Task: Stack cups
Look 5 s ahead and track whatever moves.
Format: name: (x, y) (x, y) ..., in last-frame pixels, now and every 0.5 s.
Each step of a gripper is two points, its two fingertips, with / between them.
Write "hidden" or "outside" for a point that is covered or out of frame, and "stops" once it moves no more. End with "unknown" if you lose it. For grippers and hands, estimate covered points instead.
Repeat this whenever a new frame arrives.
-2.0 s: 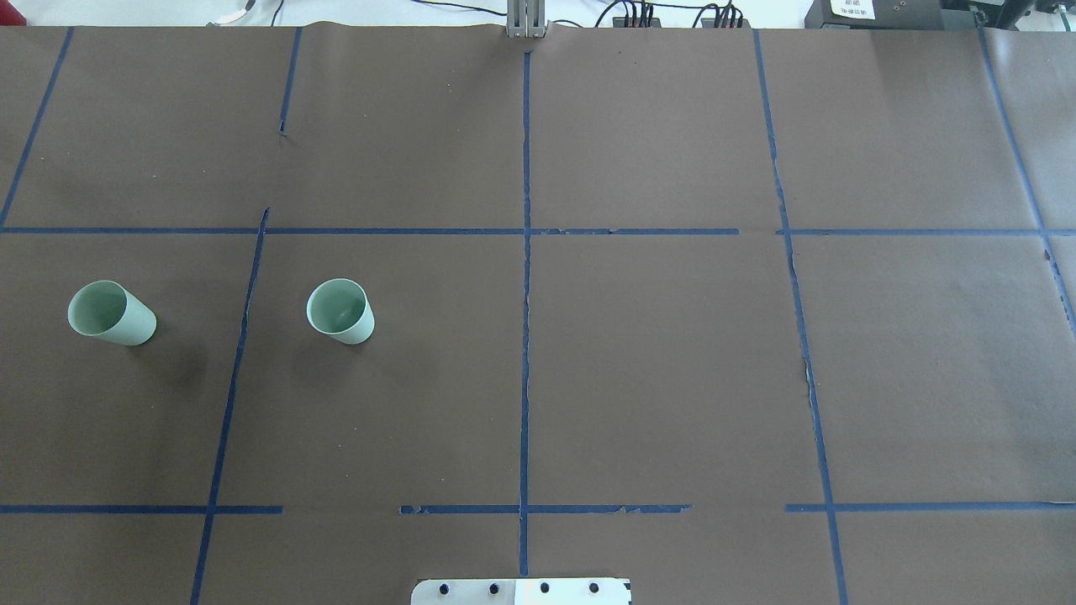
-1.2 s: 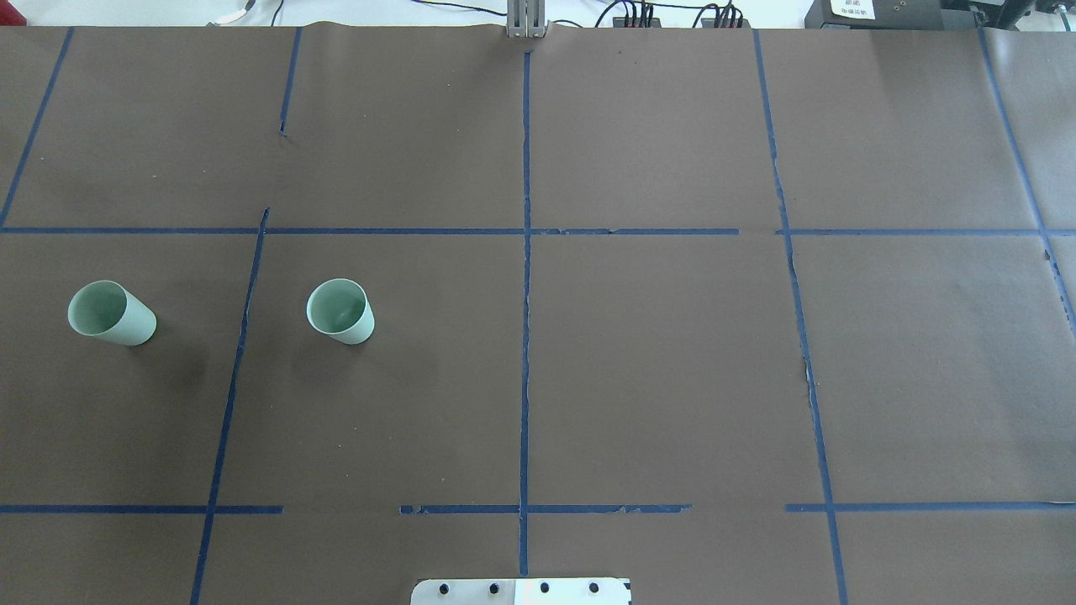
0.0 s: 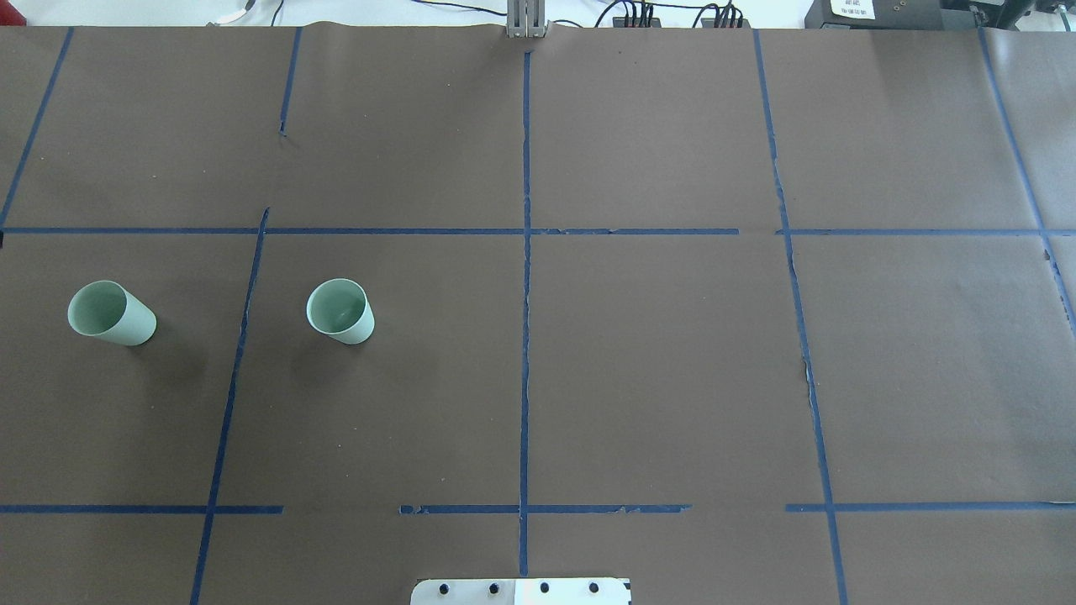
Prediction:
pale green cup: (111, 313) (111, 313) (111, 313) (111, 313) (111, 313) (90, 311) (55, 282) (80, 251) (235, 258) (290, 269) (311, 277)
robot's left gripper: outside/(7, 248) (3, 302)/(68, 293) (33, 316)/(95, 309) (58, 323)/(115, 318) (86, 321)/(100, 320) (71, 316)/(73, 316) (26, 291)/(29, 290) (84, 260)/(87, 259) (210, 271)/(212, 270) (269, 282)/(272, 281) (287, 288)/(290, 287)

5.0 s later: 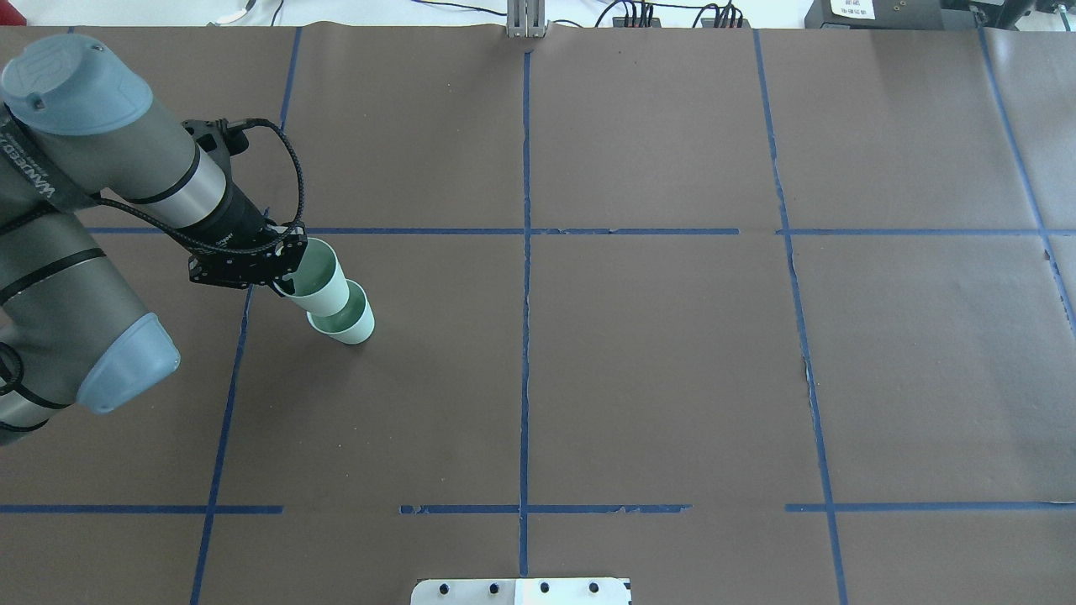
pale green cup: (311, 277) (316, 279) (335, 303) stops
robot's left gripper: (287, 288)/(290, 287) (293, 289)/(295, 288) (296, 291)/(300, 289) (265, 292)/(326, 273) (207, 235)/(277, 220) (39, 148)/(114, 156) outside outside outside stops

